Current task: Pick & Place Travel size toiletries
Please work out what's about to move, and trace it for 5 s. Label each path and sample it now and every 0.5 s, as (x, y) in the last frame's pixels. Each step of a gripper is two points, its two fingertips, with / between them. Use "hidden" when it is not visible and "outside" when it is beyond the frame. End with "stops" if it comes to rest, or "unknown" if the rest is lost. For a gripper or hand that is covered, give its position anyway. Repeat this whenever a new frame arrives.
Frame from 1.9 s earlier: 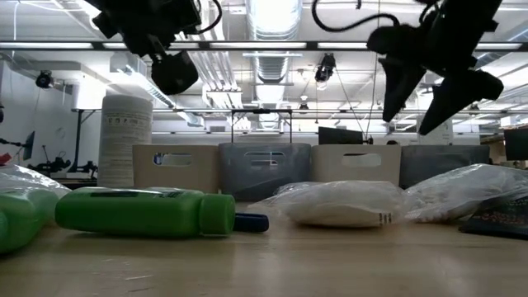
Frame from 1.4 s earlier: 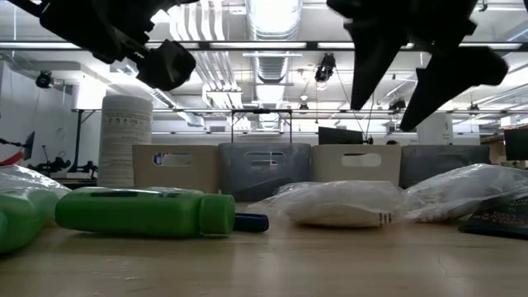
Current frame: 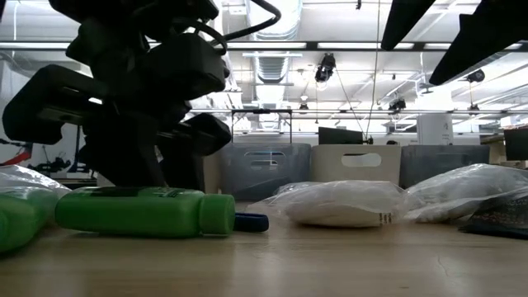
dark blue razor: (216, 220) (204, 214) (196, 210) hidden hidden hidden hidden hidden hidden hidden hidden
robot's left gripper: (199, 222)/(169, 229) (187, 227)/(182, 228) (191, 111)/(187, 109) outside outside outside outside outside outside stops
robot's right gripper: (385, 52)/(431, 84) (391, 52)/(430, 81) outside/(413, 38) outside outside outside outside outside outside outside outside

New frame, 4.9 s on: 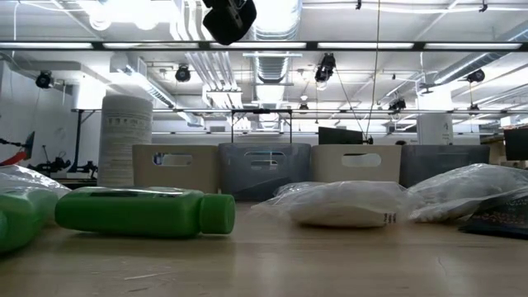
dark blue razor: hidden hidden (341, 45) (416, 96) (427, 131) hidden hidden hidden hidden hidden hidden
robot's left gripper: outside outside (278, 2)/outside (245, 35)/(232, 0) (235, 59)/(222, 32) (210, 93)/(196, 71) (190, 104)/(172, 79) (163, 101)/(145, 67) (128, 95)/(86, 56) (67, 128)/outside (71, 158)/outside
robot's right gripper: outside outside (371, 12)/(373, 14) (440, 67)/(443, 67) (427, 127)/(430, 128) (422, 142)/(439, 143) (402, 108)/(438, 118) (399, 98)/(439, 110) (355, 71)/(394, 92) (350, 68)/(387, 100) (368, 62)/(397, 96)

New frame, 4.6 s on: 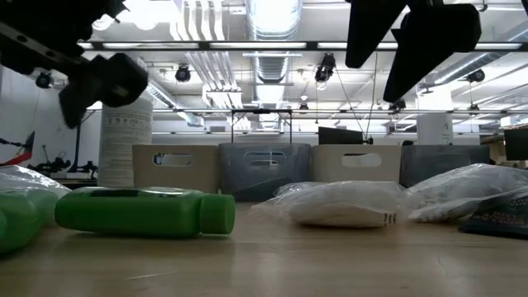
green bottle: (16, 219) (22, 221) (28, 223) (72, 161) (178, 26) (213, 3) (224, 1) (231, 1) (237, 1) (242, 2) (245, 3)
green bottle: (144, 212) (157, 213) (170, 214) (177, 214) stops
robot's left gripper: (78, 121)/outside (75, 170)/outside (67, 236)/outside (56, 213)/outside (189, 33)/(177, 13) (219, 14)/outside (239, 14)/outside outside outside (270, 1)/outside (271, 4)/outside
robot's right gripper: (353, 69)/(388, 101) (377, 58)/(403, 94) (400, 52)/(424, 92) (389, 34)/(411, 70) outside/(356, 9) outside outside outside outside outside/(293, 3) outside/(287, 6)

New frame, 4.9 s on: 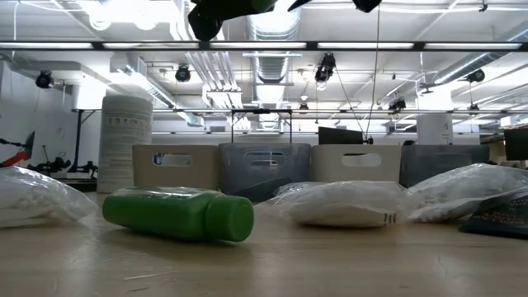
green bottle: (244, 2) (246, 5) (310, 49) (353, 102) (346, 145) (353, 155) hidden hidden hidden hidden hidden
green bottle: (177, 214) (177, 214) (177, 214) (177, 214) (177, 214) (177, 214) (177, 214) (177, 214) (175, 215) (208, 218) (233, 152)
robot's left gripper: (271, 3)/outside (269, 9)/outside (245, 60)/(253, 32) (217, 91)/(216, 61) (194, 110)/(191, 85) (200, 104)/(197, 78) (202, 102)/(200, 75) (189, 105)/(149, 71) (165, 192)/(66, 193) (201, 170)/(135, 154) (229, 231)/(205, 250)
robot's right gripper: outside/(289, 7) outside (305, 25)/(315, 32) (347, 102)/(356, 104) (334, 145)/(349, 150) (322, 124)/(350, 132) (340, 127)/(366, 131) (349, 106)/(372, 116) (390, 74)/(425, 98) (409, 57)/(448, 90) (409, 54)/(444, 88)

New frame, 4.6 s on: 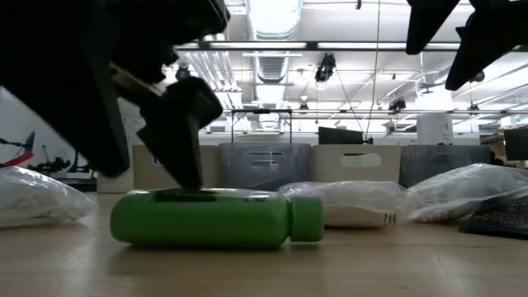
green bottle: (216, 219) (238, 136) (259, 53) (285, 5) (307, 7) (310, 7) (317, 20) (356, 79) (352, 129) hidden hidden
robot's left gripper: (199, 183)/(131, 168) (230, 232)/(209, 252) (250, 113)/(248, 102) (295, 24)/(303, 13) (307, 14)/(315, 4) (306, 20)/(314, 12) (304, 26)/(316, 11) (252, 73)/(265, 64) (208, 90)/(217, 82) (175, 109)/(182, 101) (151, 109)/(125, 86)
robot's right gripper: (410, 57)/(447, 90) (416, 51)/(450, 86) outside/(460, 29) outside outside/(334, 21) outside/(327, 20) (315, 12)/(324, 24) (353, 72)/(361, 77) (348, 128)/(355, 132) (325, 139)/(340, 144) (318, 69)/(336, 77)

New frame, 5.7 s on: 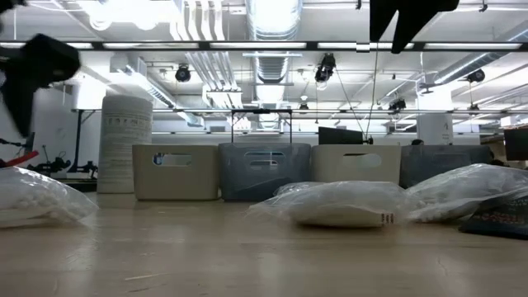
clear bag of cotton swabs: (30, 196) (30, 196) (28, 194) (39, 149) (144, 71) (184, 96) (180, 150) (174, 165) (173, 170) stops
robot's left gripper: (21, 130)/outside (6, 172)/outside outside (10, 134)/(9, 134) (135, 47)/(135, 47) (172, 86)/(172, 86) (174, 148)/(174, 148) (180, 151)/(180, 150) (172, 153)/(175, 152) (175, 136)/(180, 135) (226, 57)/(226, 47)

